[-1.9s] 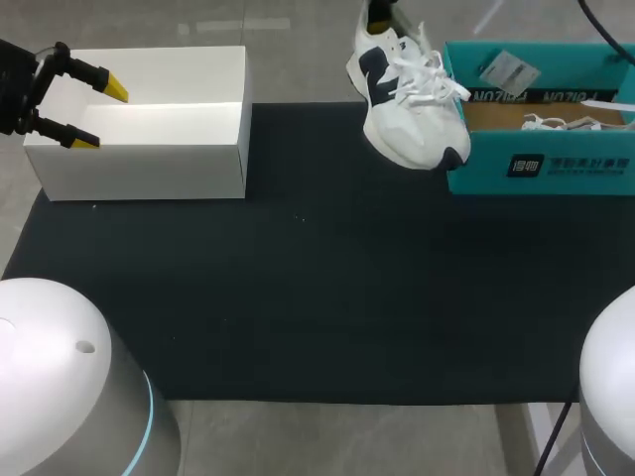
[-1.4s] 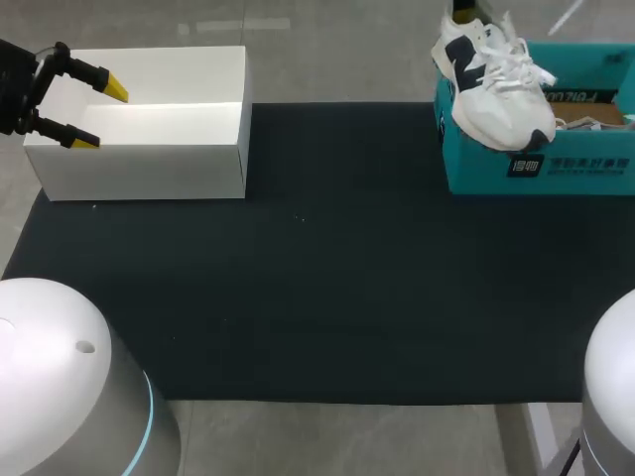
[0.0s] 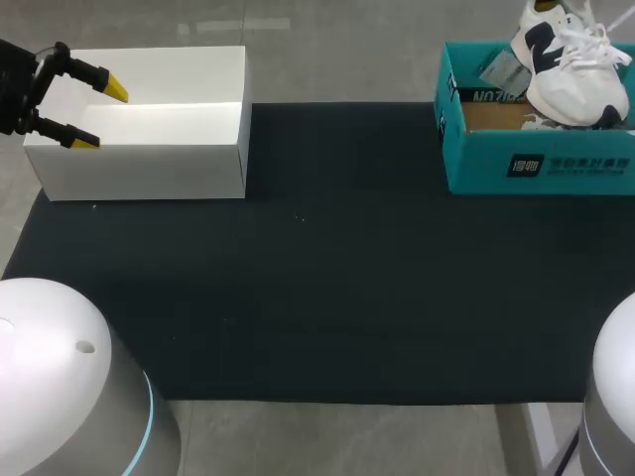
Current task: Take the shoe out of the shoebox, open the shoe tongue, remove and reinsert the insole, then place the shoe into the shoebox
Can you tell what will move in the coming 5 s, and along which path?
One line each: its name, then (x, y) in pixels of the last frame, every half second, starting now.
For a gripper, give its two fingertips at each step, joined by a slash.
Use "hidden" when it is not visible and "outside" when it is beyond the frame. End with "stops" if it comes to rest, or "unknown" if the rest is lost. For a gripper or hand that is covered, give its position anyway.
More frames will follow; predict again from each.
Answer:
white sneaker with black logo: (571, 64) (594, 64) (624, 59) (607, 62) (587, 59) (575, 39) (564, 16) (560, 23) (559, 54) (554, 74) (552, 88)
robot's right gripper: (543, 14)/(541, 10) (571, 11)/(569, 6) (615, 5)/(614, 0) (627, 11)/(628, 7) outside outside outside outside (633, 53)/outside (625, 73)/(633, 73) (621, 85)/(629, 85)

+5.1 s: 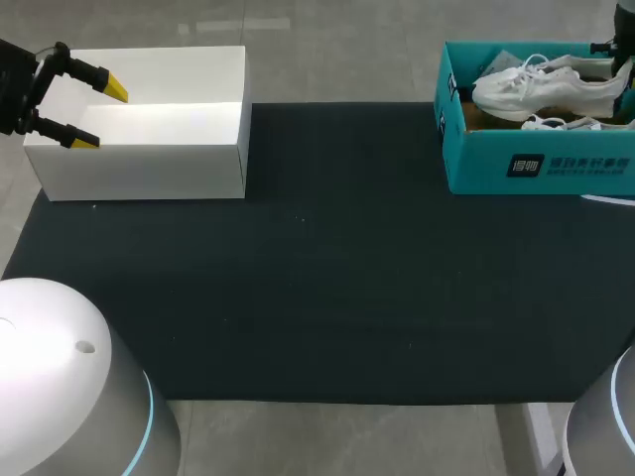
white sneaker with black logo: (552, 91) (552, 102) (549, 108) stops
robot's left gripper: (127, 101)/(102, 142) (127, 101)/(102, 142) (127, 101)/(102, 142) (127, 101)/(102, 142) (127, 101)/(102, 142) (127, 101)/(102, 142) (127, 101)/(102, 142) (127, 101)/(102, 142) (128, 100)/(103, 141) (185, 94)/(156, 142) (185, 75)/(173, 129)
robot's right gripper: (621, 87)/(628, 86) (621, 98)/(628, 98) (617, 111)/(624, 111) (603, 100)/(632, 100) (590, 76)/outside (577, 78)/(625, 81) (575, 90)/(625, 94) (585, 128)/outside (587, 133)/outside stops

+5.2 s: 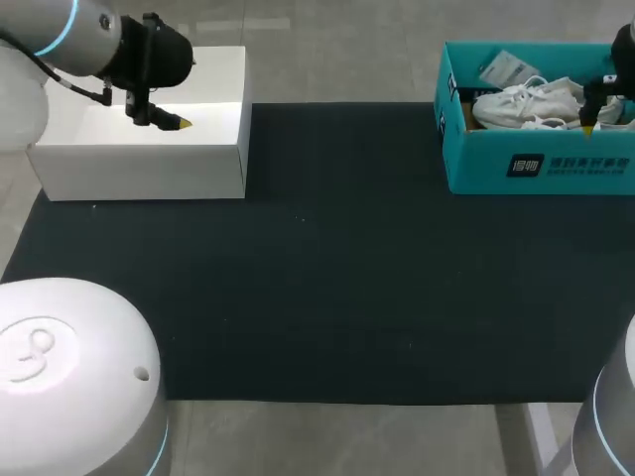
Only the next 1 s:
robot's left gripper: (190, 68)/(186, 122) (183, 79)/(201, 125) (180, 83)/(214, 112)

